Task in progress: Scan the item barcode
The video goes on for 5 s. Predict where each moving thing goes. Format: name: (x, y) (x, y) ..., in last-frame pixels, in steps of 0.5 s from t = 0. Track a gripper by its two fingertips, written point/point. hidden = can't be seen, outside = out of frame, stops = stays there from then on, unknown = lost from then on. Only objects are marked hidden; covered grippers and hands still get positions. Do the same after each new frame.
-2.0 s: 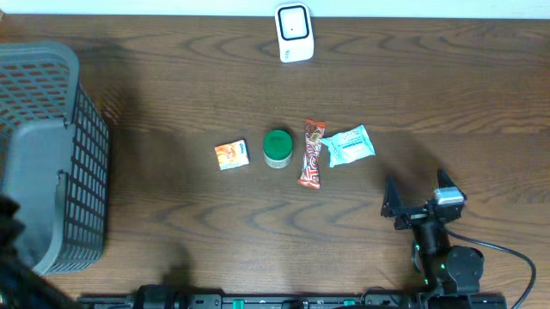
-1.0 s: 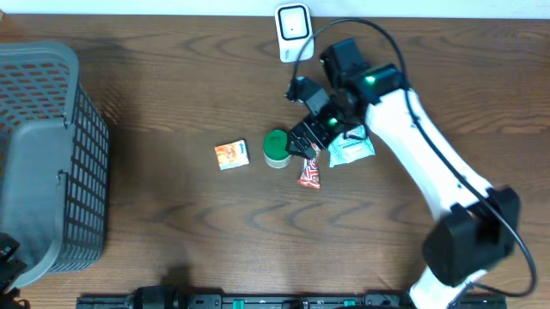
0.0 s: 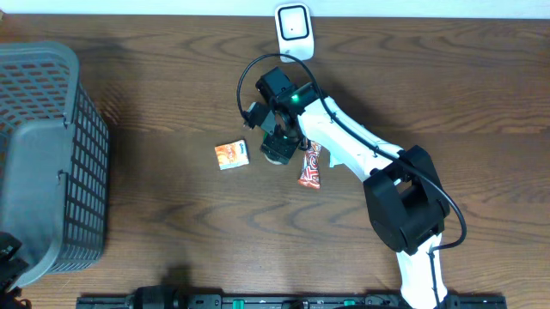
white jar with green lid: (278, 149) (280, 147) (281, 146) (281, 146) (283, 147) (291, 151) (294, 140) (294, 139) (295, 136) (302, 98) hidden
robot's left gripper: outside outside outside outside outside outside outside outside outside outside outside/(50, 266)
robot's right gripper: (271, 156)/(283, 136) (260, 146)/(296, 131) (260, 140)/(300, 129) (259, 146)/(297, 136) (266, 155)/(292, 150) (277, 158)/(303, 157) (276, 144)/(300, 150) (276, 143)/(300, 149) (276, 144)/(299, 148) (288, 99)/(312, 98) (292, 18)/(319, 12)

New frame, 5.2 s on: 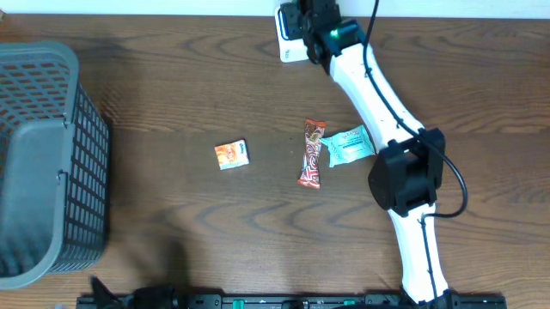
white jar with green lid: hidden hidden hidden hidden hidden (545, 141) (546, 167) hidden hidden (548, 180) (548, 180)
robot's left gripper: (39, 304)/(89, 272) outside/(114, 301) stops
robot's right gripper: (289, 7)/(315, 2) (286, 7)/outside (296, 24)/(317, 13) (336, 34)/(359, 20) (483, 84)/(511, 93) (540, 139)/outside outside (543, 54)/outside (339, 101)/(384, 95) (327, 147)/(365, 134) (323, 148)/(351, 138)

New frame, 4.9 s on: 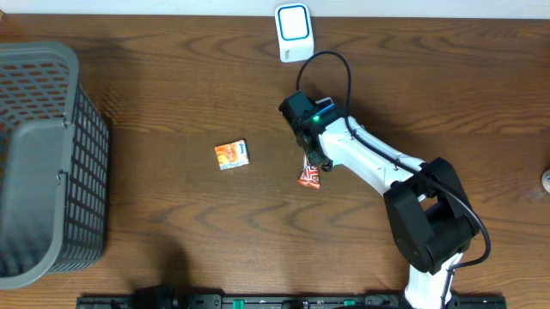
light teal wipes packet: (349, 146) (347, 146) (347, 148) (290, 118) (282, 131) (303, 127) stops
robot's right gripper: (324, 149)/(355, 138) (324, 153)/(348, 144) (340, 151)/(340, 151) (281, 120)/(281, 120) (283, 129)/(283, 129) (334, 113)/(343, 118) (332, 109)/(332, 109) (304, 124)/(304, 124) (300, 129)/(300, 129) (312, 116)/(312, 116) (313, 122)/(313, 122)

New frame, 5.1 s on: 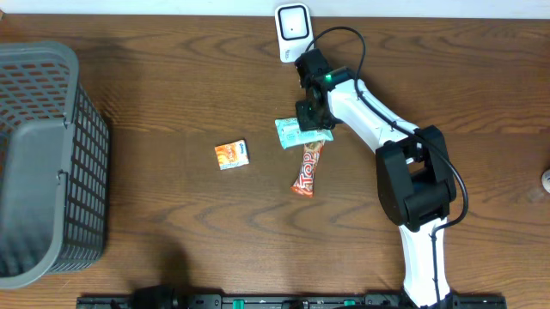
light teal wipes packet: (303, 131) (303, 129) (302, 125) (302, 124) (302, 124) (301, 123) (293, 120) (286, 121) (279, 127) (270, 135) (258, 148)
red candy bar: (309, 162) (318, 158) (327, 152) (345, 141) (345, 146) stops
small orange tissue pack: (232, 154) (232, 154) (232, 154) (232, 154) (232, 154) (232, 154) (232, 154) (232, 154) (232, 154) (228, 157) (214, 165)
robot's right gripper: (313, 123)/(313, 123) (307, 120)/(307, 120) (311, 157)/(311, 157) (341, 138)/(343, 138) (303, 114)/(303, 114) (317, 123)/(317, 123) (315, 104)/(315, 104) (275, 104)/(276, 104) (291, 98)/(322, 97) (292, 115)/(315, 115) (264, 138)/(275, 138)

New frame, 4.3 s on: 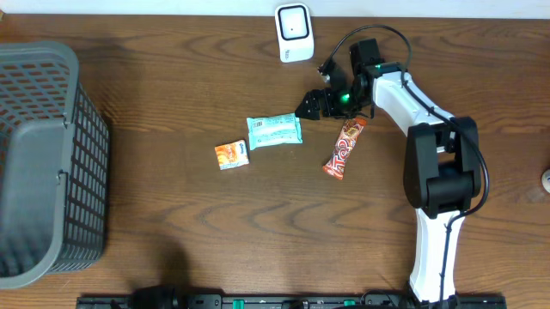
light teal wipes packet: (274, 130) (262, 144) (250, 157) (282, 146) (284, 158) (284, 158) (284, 158) (281, 163) (288, 137) (294, 132) (310, 134)
small orange tissue pack: (232, 154) (219, 162) (205, 170) stops
robot's right gripper: (296, 113)/(321, 113) (272, 126)/(290, 126) (270, 155)/(270, 155) (298, 132)/(298, 132) (296, 140)/(325, 131) (290, 168)/(315, 148) (290, 170)/(308, 151) (289, 171)/(290, 171) (299, 142)/(300, 141) (307, 141)/(308, 139) (330, 149)/(331, 147)

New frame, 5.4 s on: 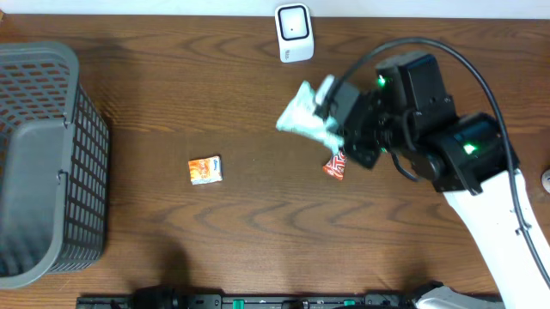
light teal wipes packet: (313, 118) (323, 41) (330, 15) (323, 32) (314, 19) (318, 25) (321, 36) (367, 23) (478, 103) (508, 134) (513, 147)
robot's right gripper: (333, 119)/(334, 117) (340, 54)/(341, 53) (341, 10)/(342, 9) (329, 38)/(329, 37) (323, 14)/(322, 13) (324, 24)/(323, 23) (324, 36)/(324, 34) (358, 26)/(358, 24) (492, 95)/(493, 95) (518, 147)/(538, 156) (516, 133)/(516, 133)

